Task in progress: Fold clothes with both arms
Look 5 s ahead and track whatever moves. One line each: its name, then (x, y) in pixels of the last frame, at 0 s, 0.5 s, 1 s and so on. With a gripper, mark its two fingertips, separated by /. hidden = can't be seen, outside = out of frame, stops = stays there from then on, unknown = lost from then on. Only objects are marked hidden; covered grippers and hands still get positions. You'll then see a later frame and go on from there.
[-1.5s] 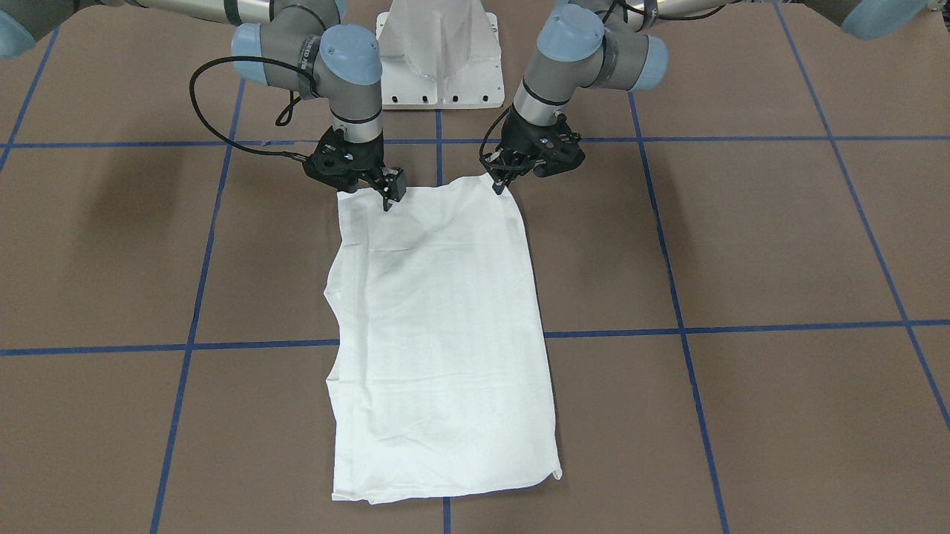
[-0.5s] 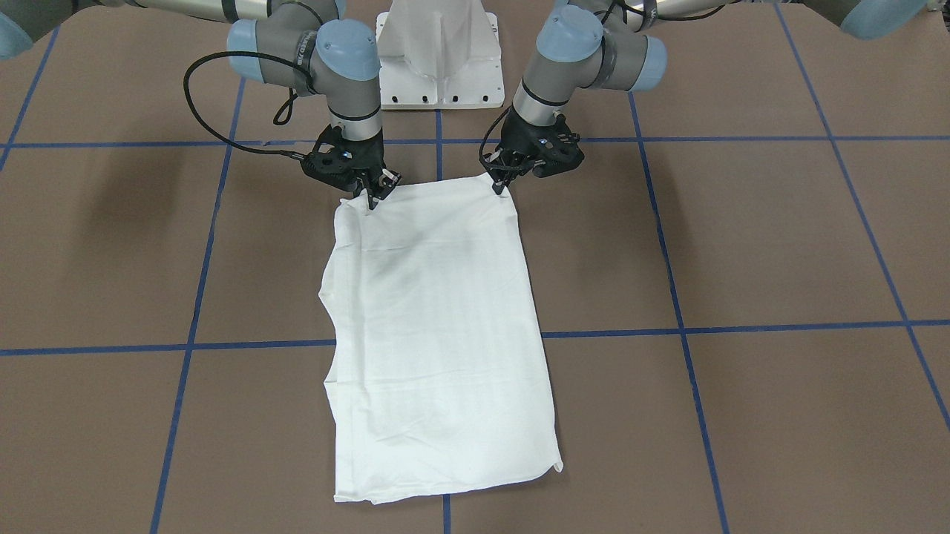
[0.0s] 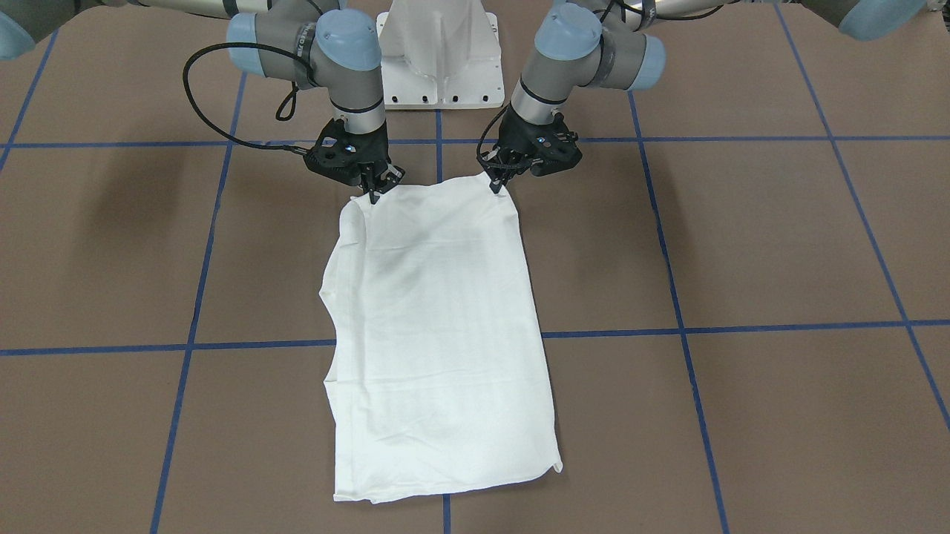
white garment: (439, 344) (439, 295) (439, 247) (440, 235) (441, 232) (443, 250) (446, 270) (449, 291) (450, 298) stops
robot's left gripper: (495, 191)/(494, 191) (488, 174)/(487, 175) (489, 102)/(488, 102) (499, 68)/(498, 68) (508, 113)/(507, 113) (519, 188)/(518, 188) (529, 241)/(528, 241) (532, 257)/(531, 258) (536, 269)/(531, 271) (596, 295)/(557, 314) (655, 306)/(607, 320)
robot's right gripper: (374, 201)/(370, 200) (379, 184)/(375, 183) (376, 116)/(372, 115) (380, 91)/(376, 91) (376, 139)/(373, 139) (365, 212)/(361, 211) (394, 266)/(390, 265) (397, 317)/(394, 315) (404, 322)/(388, 315) (423, 324)/(372, 303) (386, 333)/(329, 319)

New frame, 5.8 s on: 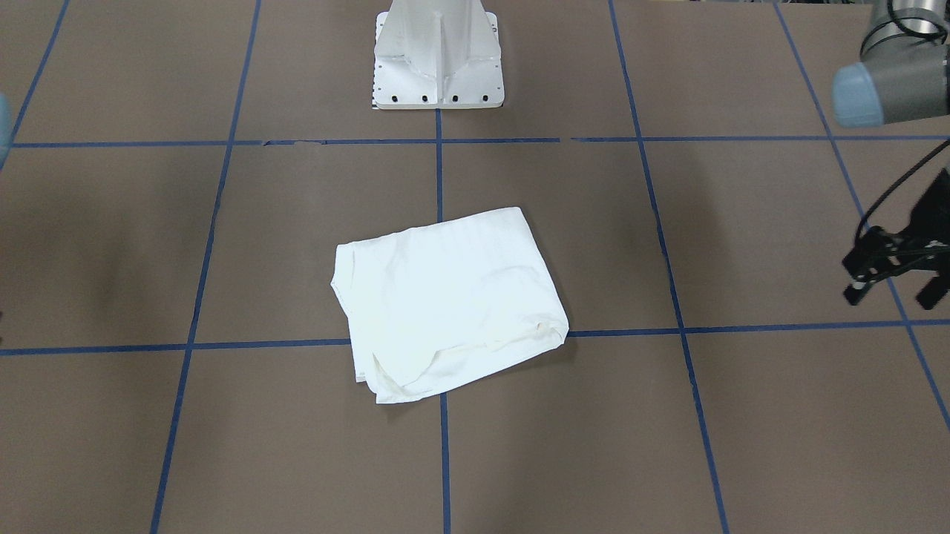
robot's left gripper: (921, 306)/(853, 301) outside outside outside outside outside stops

